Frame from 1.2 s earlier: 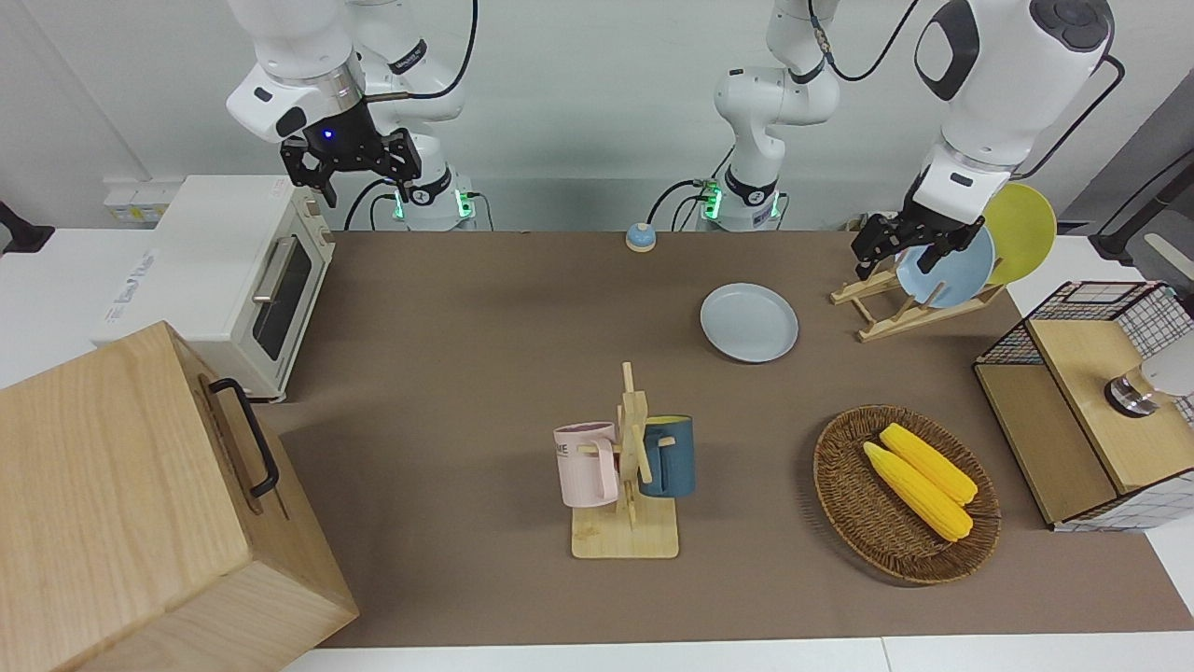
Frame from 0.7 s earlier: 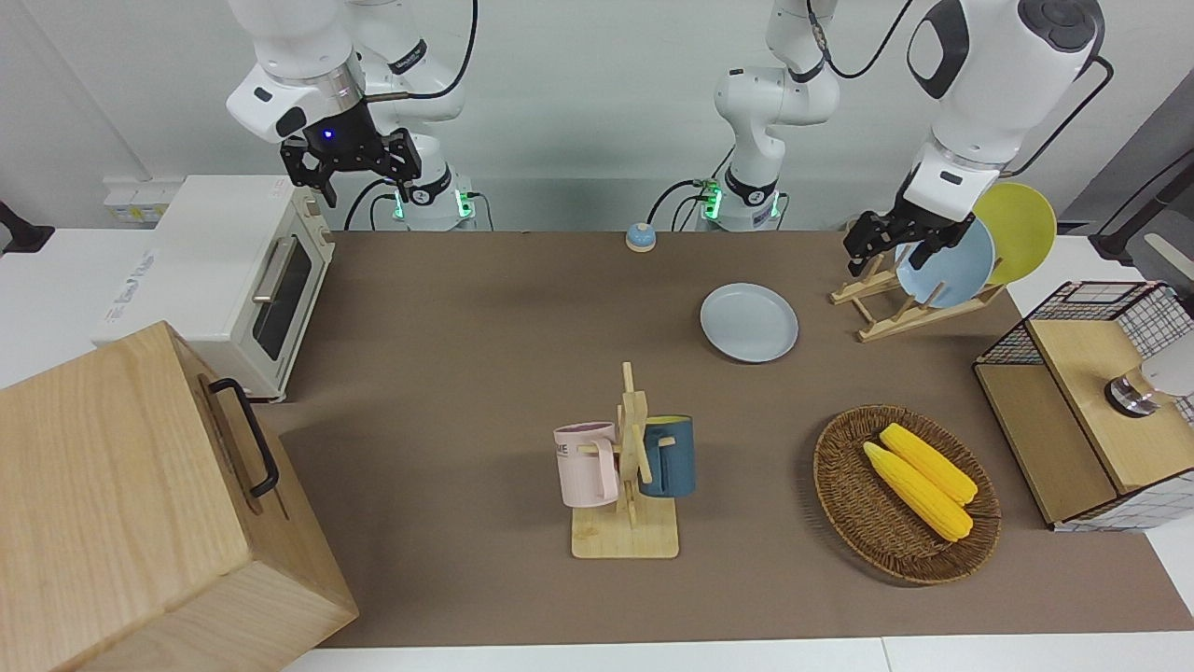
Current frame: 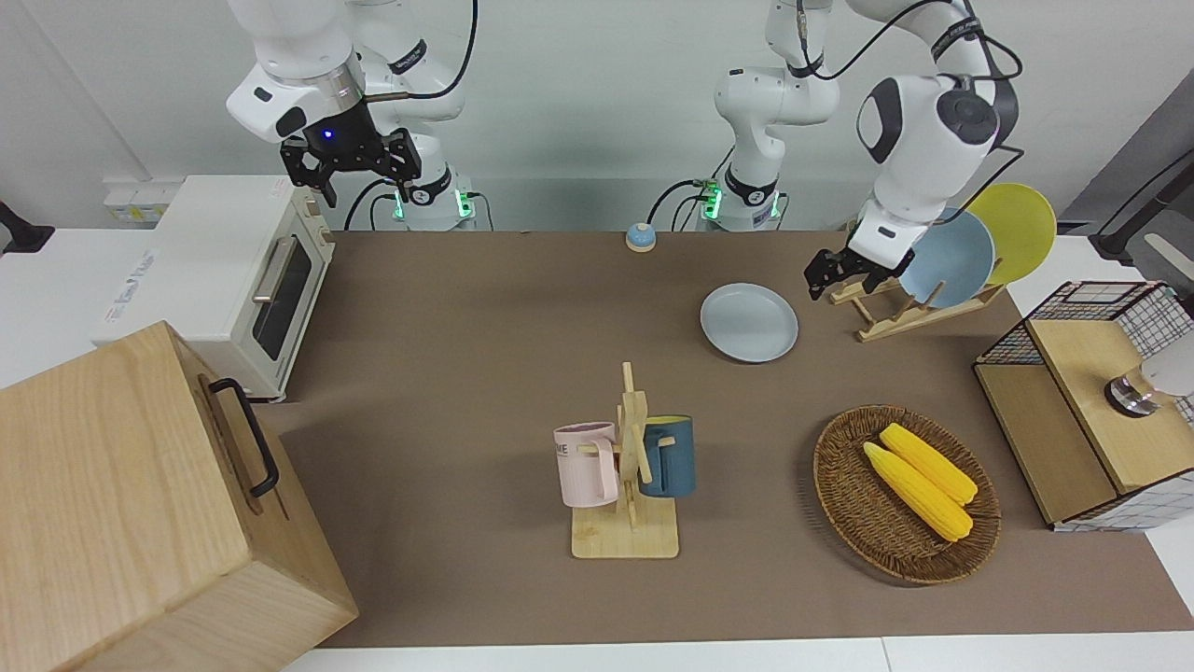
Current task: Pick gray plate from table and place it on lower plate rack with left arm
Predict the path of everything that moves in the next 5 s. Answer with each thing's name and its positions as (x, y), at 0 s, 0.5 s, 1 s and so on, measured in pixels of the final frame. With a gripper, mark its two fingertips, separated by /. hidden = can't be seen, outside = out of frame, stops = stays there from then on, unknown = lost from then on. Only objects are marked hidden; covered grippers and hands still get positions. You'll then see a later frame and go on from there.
gray plate: (750, 323) (750, 323) (750, 323) (751, 323) (768, 324) (784, 325) (834, 299) (878, 279) (903, 274) (894, 282) (888, 284)
robot's left gripper: (816, 295)/(865, 289) (788, 312)/(830, 305) (780, 314)/(819, 306) (788, 317)/(801, 314) (795, 315)/(798, 315) (829, 306)/(830, 305) (903, 261)/(904, 260) (947, 226)/(949, 225) (934, 233)/(935, 232) (921, 243)/(928, 237) (878, 267)/(919, 230)

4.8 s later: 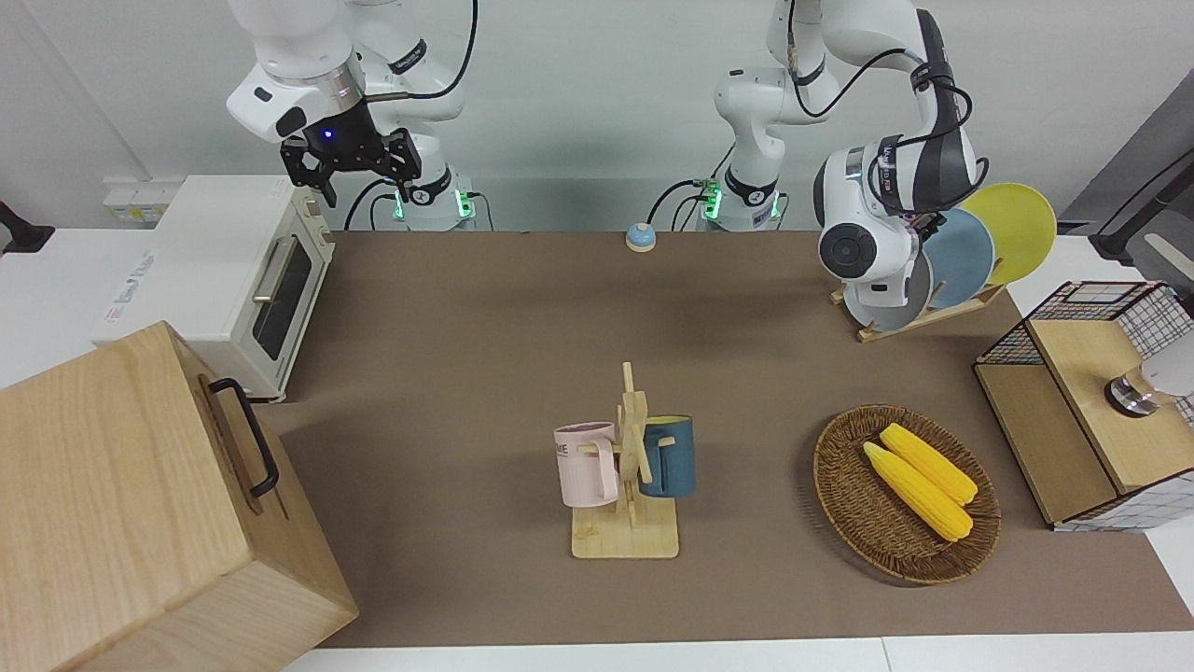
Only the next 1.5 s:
robot's left gripper: (899, 257)/(932, 228) (839, 293)/(882, 259) (823, 287)/(875, 263) (816, 285)/(872, 281)

